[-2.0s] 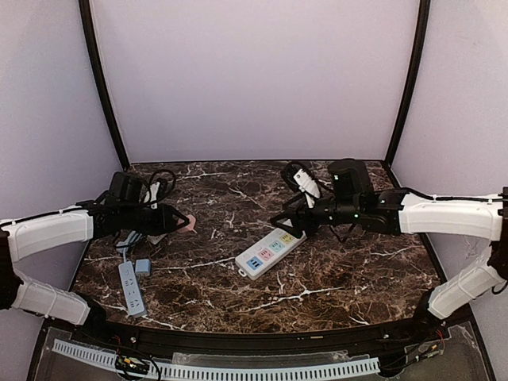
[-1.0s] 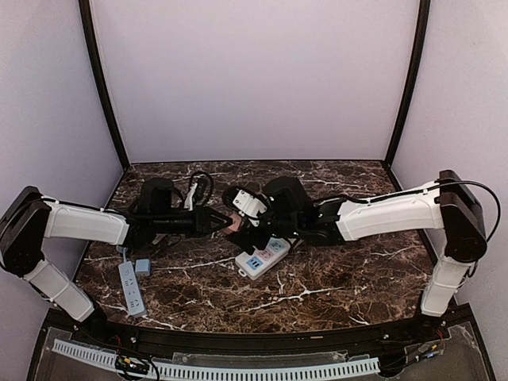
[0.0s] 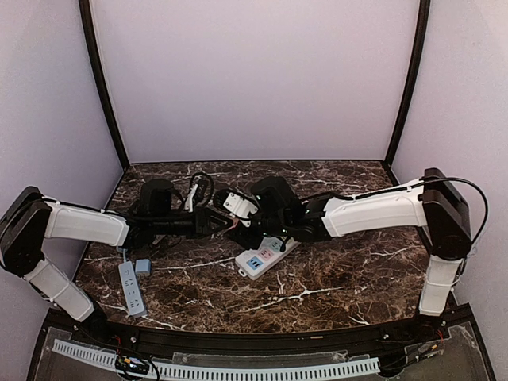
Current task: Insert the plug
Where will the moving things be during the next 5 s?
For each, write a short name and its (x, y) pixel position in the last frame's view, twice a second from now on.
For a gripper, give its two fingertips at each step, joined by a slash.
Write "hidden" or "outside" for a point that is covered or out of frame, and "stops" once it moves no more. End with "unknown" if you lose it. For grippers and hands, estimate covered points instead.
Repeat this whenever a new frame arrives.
robot's left gripper: (226, 226)/(231, 224) (226, 227)/(231, 225) (222, 227)/(236, 222) (205, 212)/(225, 212) (189, 215)/(213, 216) (185, 215)/(209, 217) stops
robot's right gripper: (226, 235)/(236, 217) (228, 233)/(234, 221) (230, 232)/(238, 221) (251, 223)/(261, 214) (273, 232)/(284, 223) (275, 239)/(285, 231) (271, 242)/(280, 234) stops

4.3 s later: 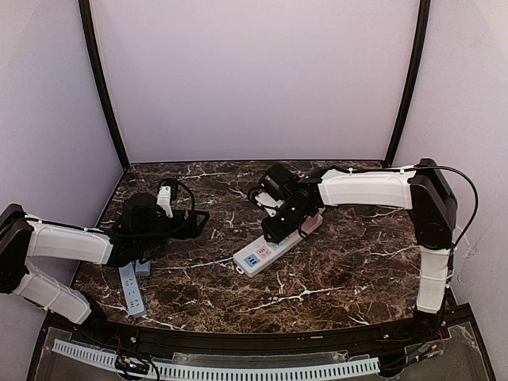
white power strip with coloured sockets: (278, 244) (279, 243) (279, 242) (280, 241) (280, 241) (280, 241) (281, 240) (290, 235) (300, 231) stops
pink cube adapter: (310, 218) hidden hidden hidden (309, 210) (309, 210) (310, 210) (319, 206) (327, 203) stops
robot's left gripper: (185, 213)/(208, 215) (185, 213)/(208, 215) (185, 213)/(208, 215) (173, 212)/(198, 212) (140, 221)/(169, 217) (134, 230)/(162, 226) (136, 234)/(163, 230) (137, 235)/(164, 231) (138, 231)/(164, 224) (129, 235)/(156, 227) (117, 275)/(142, 267)
robot's right gripper: (268, 239)/(279, 232) (271, 240)/(282, 234) (270, 238)/(281, 231) (261, 244)/(286, 226) (234, 254)/(259, 231) (233, 268)/(256, 248) (236, 264)/(259, 244) (253, 252)/(277, 236) (259, 254)/(284, 235) (256, 257)/(280, 235) (260, 258)/(284, 235)

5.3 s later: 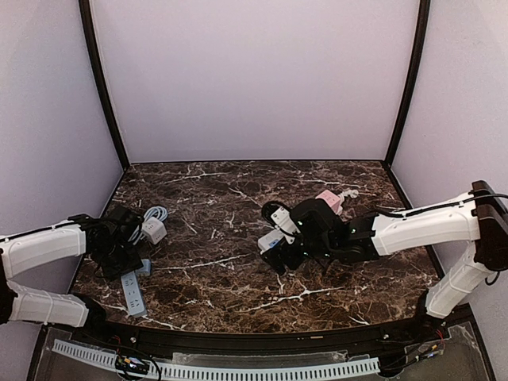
small blue plug: (143, 267) (144, 266) (149, 264) (184, 253) (217, 248) (226, 248) hidden hidden hidden hidden hidden
light blue power strip: (132, 289) (134, 290) (137, 288) (166, 275) (194, 269) (201, 271) stops
white cube adapter: (154, 231) (154, 231) (156, 231) (182, 229) (215, 230) (226, 230) (226, 230) hidden hidden hidden hidden
robot's left gripper: (121, 275)/(139, 267) (126, 282)/(138, 276) (130, 278)/(143, 275) (163, 259)/(176, 259) (197, 254)/(211, 257) (194, 249)/(218, 257) (211, 242)/(233, 249) (219, 247)/(237, 252) (220, 247)/(235, 252) stops
robot's right gripper: (262, 257)/(286, 234) (263, 257)/(287, 234) (264, 258)/(288, 235) (269, 256)/(293, 233) (271, 255)/(295, 233) (271, 250)/(297, 230) (279, 236)/(307, 221) (280, 236)/(308, 221) (279, 237)/(308, 222) (280, 240)/(309, 225) (281, 242)/(310, 227)

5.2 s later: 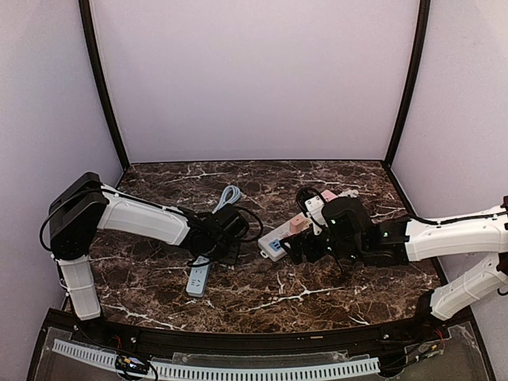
small blue plug: hidden hidden (235, 241) (247, 240) (252, 247) (257, 251) (275, 242) (295, 231) (311, 232) (314, 232) (314, 236)
light blue power strip: (201, 271) (201, 271) (201, 271) (201, 271) (201, 271) (201, 271) (200, 271) (199, 271) (200, 271) (202, 269) (214, 271)
white cube adapter: hidden (226, 230) (226, 230) hidden (226, 230) (226, 230) (226, 230) (226, 230) (227, 231) (231, 232) (252, 240)
robot's left gripper: (221, 251)/(235, 255) (219, 252)/(231, 256) (228, 242)/(239, 249) (243, 240)/(250, 251) (250, 246)/(255, 260) (253, 248)/(259, 262) (240, 231)/(259, 261) (181, 224)/(214, 233) (185, 249)/(213, 257) (203, 254)/(216, 259) (220, 258)/(232, 267)
robot's right gripper: (281, 242)/(310, 227) (283, 241)/(312, 227) (276, 239)/(302, 226) (259, 248)/(279, 241) (249, 252)/(263, 251) (252, 253)/(261, 253) (255, 253)/(261, 253) (285, 233)/(292, 232) (302, 233)/(310, 232) (306, 234)/(313, 233) (309, 237)/(317, 235)

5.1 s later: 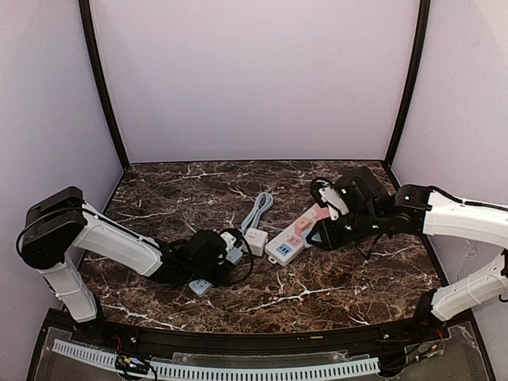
small blue plug: (314, 237) (288, 229) hidden hidden hidden hidden hidden hidden hidden hidden hidden
robot's left gripper: (223, 259)/(234, 268) (219, 255)/(242, 278) (190, 229)/(219, 245) (150, 222)/(181, 226) (142, 226)/(174, 229) (140, 229)/(172, 232) stops
robot's right gripper: (309, 238)/(316, 236) (286, 235)/(292, 230) (268, 223)/(269, 213) (248, 246)/(242, 238) (238, 260)/(230, 255) (236, 267)/(227, 263) (232, 264)/(223, 260) stops

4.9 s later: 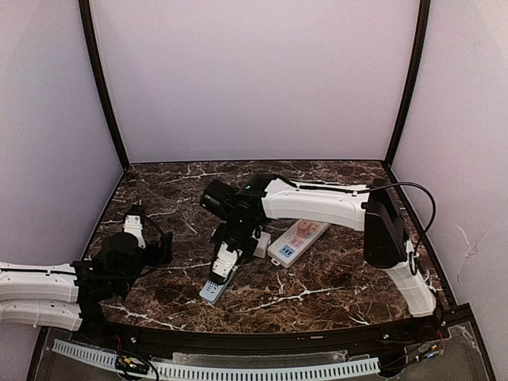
light blue power strip: (222, 275) (224, 278) (226, 281) (227, 283) (227, 283) (236, 286) stops
robot's left gripper: (139, 231)/(171, 233) (139, 231)/(171, 234) (140, 231)/(172, 234) (140, 231)/(172, 234) (141, 231)/(172, 234) (141, 230)/(173, 234) (144, 230)/(175, 235) (188, 233)/(209, 241) (205, 253)/(222, 262) (211, 267)/(226, 276) (213, 271)/(227, 279)
robot's right gripper: (230, 267)/(222, 262) (229, 267)/(221, 263) (235, 277)/(226, 273) (232, 279)/(223, 276) (233, 281)/(224, 277) (253, 305)/(218, 294) (238, 285)/(201, 265) (237, 259)/(228, 217) (267, 194)/(294, 170) (282, 177)/(315, 166) (285, 181)/(318, 172)

